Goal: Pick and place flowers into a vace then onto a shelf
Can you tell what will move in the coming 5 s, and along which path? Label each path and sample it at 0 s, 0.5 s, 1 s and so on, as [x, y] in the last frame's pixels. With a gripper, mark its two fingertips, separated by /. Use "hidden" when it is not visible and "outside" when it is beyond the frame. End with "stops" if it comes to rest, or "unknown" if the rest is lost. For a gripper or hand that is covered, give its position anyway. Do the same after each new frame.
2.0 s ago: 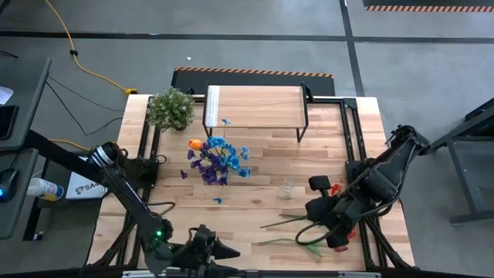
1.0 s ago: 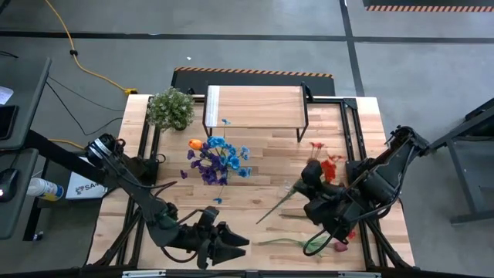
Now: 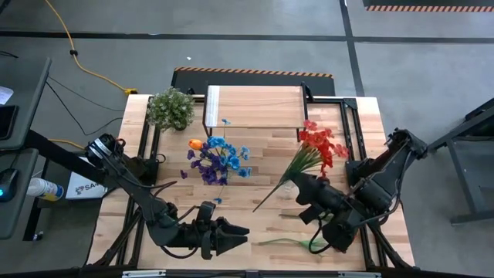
large red poppy bouquet: [310, 155] [312, 158] [314, 161] [314, 173] [303, 186] [291, 184] [283, 179] [277, 180] stops
robot's left gripper: [249, 233]/[246, 239] [249, 229]/[247, 236] [255, 225]/[255, 229] [254, 221]/[256, 224] [258, 213]/[261, 215] [262, 214]/[265, 216] stops
robot's right gripper: [286, 171]/[286, 171] [289, 175]/[289, 175] [289, 176]/[289, 176] [293, 191]/[293, 191] [286, 207]/[286, 207] [273, 200]/[273, 200] [266, 197]/[266, 197] [262, 200]/[262, 200] stops

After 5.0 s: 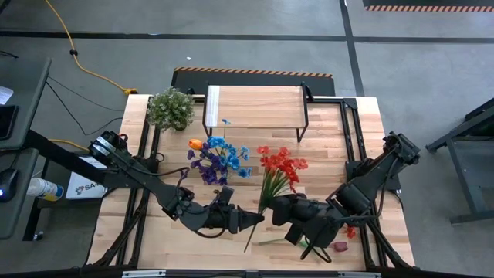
large red poppy bouquet: [276, 181] [276, 182] [276, 182] [273, 180] [268, 174] [267, 169] [272, 160] [266, 157] [236, 166] [226, 166] [229, 166]
robot's left gripper: [262, 217]/[264, 218] [263, 217]/[263, 218] [263, 216]/[263, 217] [262, 213]/[262, 214] [262, 210]/[262, 211] [263, 206]/[263, 207] [264, 203]/[264, 206] [257, 195]/[258, 198] [230, 191]/[231, 194] [222, 187]/[224, 190] [225, 193]/[226, 197]
robot's right gripper: [261, 201]/[261, 201] [261, 203]/[261, 203] [262, 200]/[261, 200] [265, 197]/[262, 197] [276, 199]/[272, 197] [289, 198]/[286, 192] [293, 199]/[290, 189] [287, 189]/[285, 179] [264, 185]/[262, 174] [255, 192]/[252, 179] [256, 183]/[251, 169]

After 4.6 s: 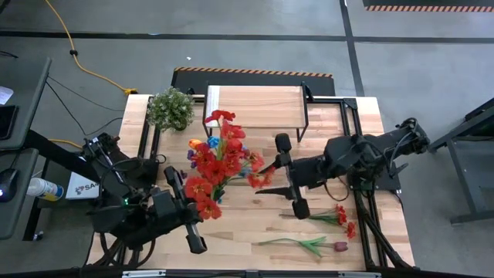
large red poppy bouquet: [225, 165] [230, 167] [233, 170] [245, 162] [259, 154] [266, 146] [267, 144] [267, 144] [267, 137] [275, 130] [314, 117]
robot's left gripper: [222, 187]/[224, 191] [225, 193]/[226, 197] [230, 188]/[231, 191] [237, 182]/[238, 186] [242, 175]/[244, 178] [251, 167]/[253, 171] [251, 167]/[252, 170] [250, 165]/[251, 169] [245, 158]/[253, 172] [243, 158]/[253, 178] [234, 166]/[244, 188]
robot's right gripper: [257, 192]/[253, 179] [256, 180]/[251, 165] [251, 185]/[244, 169] [251, 183]/[243, 167] [252, 184]/[244, 168] [251, 185]/[243, 169] [245, 175]/[243, 170] [242, 168]/[242, 168] [242, 159]/[242, 159] [249, 147]/[249, 147] [287, 138]/[287, 138]

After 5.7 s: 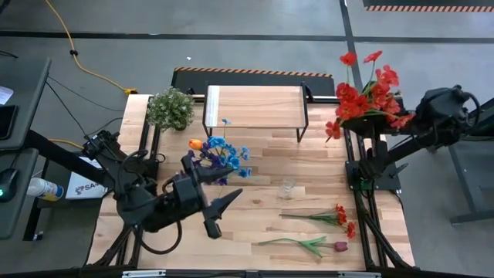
large red poppy bouquet: [369, 100] [363, 112] [353, 124] [330, 137] [313, 146] [312, 147] [310, 150] [305, 153] [299, 157] stops
robot's right gripper: [335, 122]/[335, 122] [336, 131]/[336, 131] [323, 144]/[323, 144] [308, 156]/[308, 156] [295, 162]/[295, 162] [293, 162]/[293, 162] [294, 164]/[294, 164] [295, 165]/[295, 165] [289, 168]/[289, 167] stops

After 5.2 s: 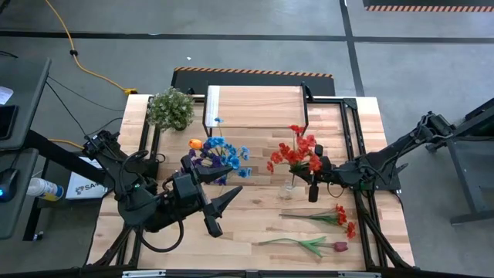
large red poppy bouquet: [296, 158] [296, 159] [292, 165] [288, 168] stops
robot's right gripper: [288, 170]/[289, 169] [289, 172]/[289, 169] [288, 174]/[290, 167] [289, 180]/[290, 171] [297, 179]/[297, 170] [304, 185]/[303, 177] [318, 204]/[314, 197] [320, 207]/[317, 201] [325, 219]/[322, 213] [316, 223]/[315, 216] [315, 222]/[315, 214]

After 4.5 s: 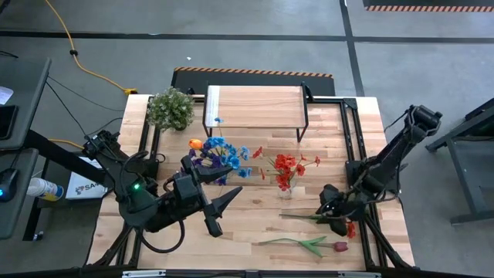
small red flower bunch: [327, 219] [327, 219] [328, 220] [328, 221] [329, 223] [330, 222] [330, 220] [327, 212] [326, 181] [317, 151] [306, 142]
robot's left gripper: [232, 167]/[242, 188] [232, 168]/[243, 188] [233, 168]/[243, 188] [233, 168]/[243, 188] [233, 169]/[243, 189] [233, 169]/[243, 189] [233, 169]/[243, 189] [236, 174]/[245, 196] [239, 180]/[245, 203] [234, 174]/[240, 197] [228, 170]/[230, 192]
robot's right gripper: [316, 224]/[315, 216] [315, 222]/[315, 214] [314, 222]/[313, 214] [313, 220]/[312, 214] [314, 220]/[314, 219] [317, 224]/[317, 224] [319, 219]/[319, 219] [312, 213]/[312, 213] [312, 183]/[312, 183] [302, 152]/[302, 152] [287, 147]/[287, 147]

